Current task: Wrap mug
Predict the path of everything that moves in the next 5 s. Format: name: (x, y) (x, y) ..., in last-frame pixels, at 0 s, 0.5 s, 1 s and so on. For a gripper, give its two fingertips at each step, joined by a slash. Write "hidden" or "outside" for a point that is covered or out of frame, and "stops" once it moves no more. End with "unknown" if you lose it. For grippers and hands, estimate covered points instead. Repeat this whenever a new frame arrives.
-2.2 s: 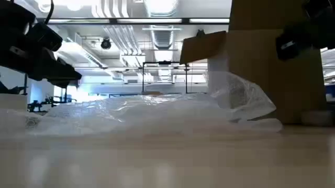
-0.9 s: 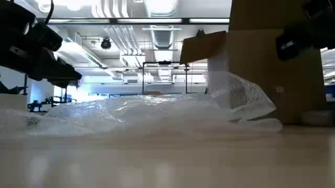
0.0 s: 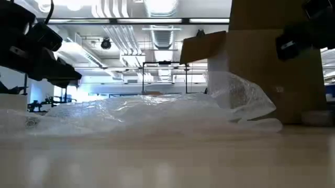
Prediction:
left gripper: (81, 76)/(66, 87) (81, 76)/(66, 87) (86, 72)/(73, 77) (86, 56)/(68, 78) (76, 31)/(73, 68) (87, 27)/(79, 62) (93, 28)/(78, 61) (99, 29)/(78, 59) (101, 29)/(79, 61) (101, 28)/(80, 61) (101, 25)/(80, 61)
right gripper: (281, 58)/(277, 40) (280, 51)/(277, 8) (278, 30)/(278, 1) (280, 14)/(272, 3) outside outside outside outside outside outside outside

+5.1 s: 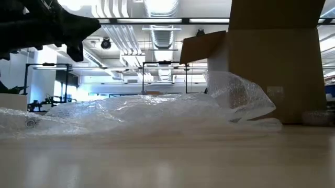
bubble wrap sheet: (181, 107) (181, 107) (181, 107) (181, 107) (181, 107) (181, 107) (181, 107) (181, 107) (181, 107) (181, 108) (188, 102)
white mug with blue leaves: hidden hidden hidden hidden (321, 99) (306, 100) (296, 100) stops
right gripper: outside outside outside outside (318, 76)/(322, 75) (297, 77)/(301, 76) (280, 75)/(284, 74) (257, 53)/(261, 53) (230, 48)/(234, 48) (226, 86)/(230, 86) (217, 79)/(220, 79)

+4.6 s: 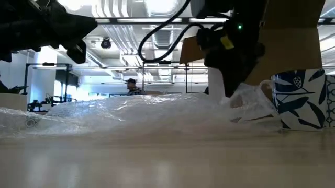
bubble wrap sheet: (182, 109) (189, 100) (172, 68) (170, 50) (185, 45) (205, 41) (211, 38) (213, 35) (215, 34) (198, 39) (217, 42)
bubble wrap sheet: (89, 119) (92, 117) (90, 95) (81, 98) (78, 109) (81, 116) stops
left gripper: (97, 23)/(82, 63) (97, 23)/(83, 63) (97, 23)/(83, 62) (98, 24)/(83, 62) (97, 18)/(90, 47) (95, 6)/(101, 20) (92, 3)/(101, 19) (89, 2)/(98, 25) (86, 1)/(97, 30) (102, 0)/(113, 22) (145, 5)/(112, 29)
right gripper: (227, 96)/(230, 96) (214, 74)/(218, 74) outside outside outside outside outside outside outside outside outside

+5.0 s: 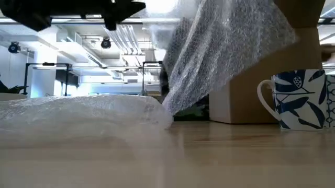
bubble wrap sheet: (217, 42) (228, 41) (239, 41) (250, 41) (256, 26) (254, 26) (257, 34) (260, 40) (260, 40) (259, 38) (258, 38)
left gripper: (145, 5)/(112, 29) (146, 3)/(121, 23) (147, 2)/(130, 17) (148, 0)/(139, 10) (155, 0)/(148, 6) (149, 0)/(142, 5) (161, 1)/(144, 14) (162, 1)/(146, 13) outside outside outside

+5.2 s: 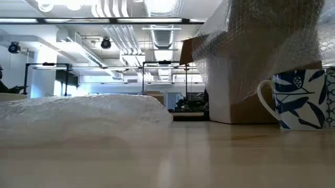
bubble wrap sheet: (258, 38) (256, 38) (251, 42) (213, 51) (132, 54) (122, 64) (117, 72) (107, 75) (107, 83) (111, 90) (113, 91)
open cardboard box: (264, 67) (264, 67) (264, 67) (264, 67) (264, 67) (264, 67) (265, 65) (266, 63) (253, 63) (247, 64) (251, 65)
left gripper: outside (168, 1)/(149, 12) (181, 4)/(149, 17) outside outside (170, 34)/(166, 38) (156, 50)/(151, 54) (132, 77)/(126, 81) (126, 88)/(116, 90) (124, 68)/(107, 70) (123, 41)/(110, 48)
right gripper: outside outside outside outside outside (175, 29)/(181, 27) (175, 28)/(179, 27) (174, 28)/(177, 28) (175, 6)/(177, 7) (180, 15)/(182, 16) (184, 40)/(188, 41)

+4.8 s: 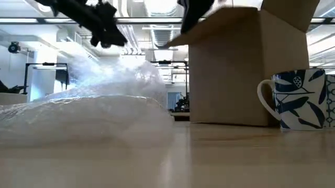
bubble wrap sheet: (113, 91) (113, 91) (113, 91) (113, 91) (113, 90) (120, 79) (142, 87) (150, 100) (140, 122) (133, 134) (131, 140)
open cardboard box: (247, 65) (258, 66) stops
left gripper: (126, 42)/(106, 47) (118, 40)/(116, 49) (107, 34)/(88, 45) (101, 34)/(76, 44) (100, 45)/(88, 49) (97, 45)/(92, 49) (99, 45)/(96, 48) (100, 43)/(93, 50) (98, 37)/(79, 55) (69, 57)/(52, 71) (32, 87)/(25, 90)
right gripper: (181, 33)/(184, 34) (188, 49)/(193, 50) (157, 22)/(161, 24) (132, 19)/(135, 22) (114, 52)/(118, 55) (124, 32)/(128, 34) (171, 43)/(166, 36) (194, 47)/(184, 34) (182, 42)/(174, 26) (178, 73)/(170, 62) (187, 124)/(179, 122)

